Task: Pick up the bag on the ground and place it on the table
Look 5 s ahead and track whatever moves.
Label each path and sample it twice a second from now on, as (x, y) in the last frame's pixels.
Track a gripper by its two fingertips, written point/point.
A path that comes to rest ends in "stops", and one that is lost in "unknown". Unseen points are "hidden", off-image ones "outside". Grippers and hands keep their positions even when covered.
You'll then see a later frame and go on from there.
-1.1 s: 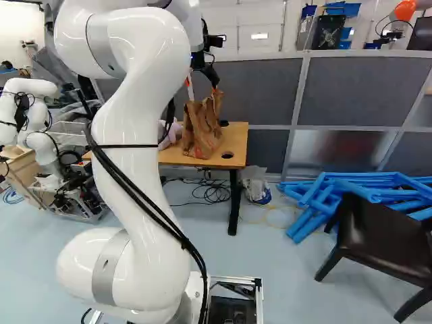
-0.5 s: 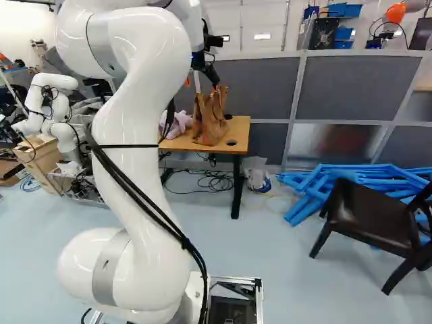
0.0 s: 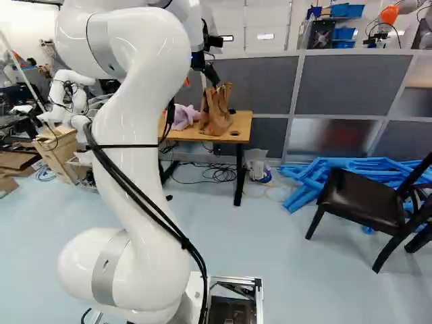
black gripper with orange fingertips: (188, 86)/(215, 91) (188, 86)/(215, 91) (188, 86)/(215, 92) (188, 87)/(215, 93) (189, 90)/(216, 95) (190, 93)/(217, 99) (192, 99)/(219, 104) (194, 107)/(221, 112) (196, 117)/(222, 122) (196, 128)/(223, 132) (194, 139)/(221, 143)

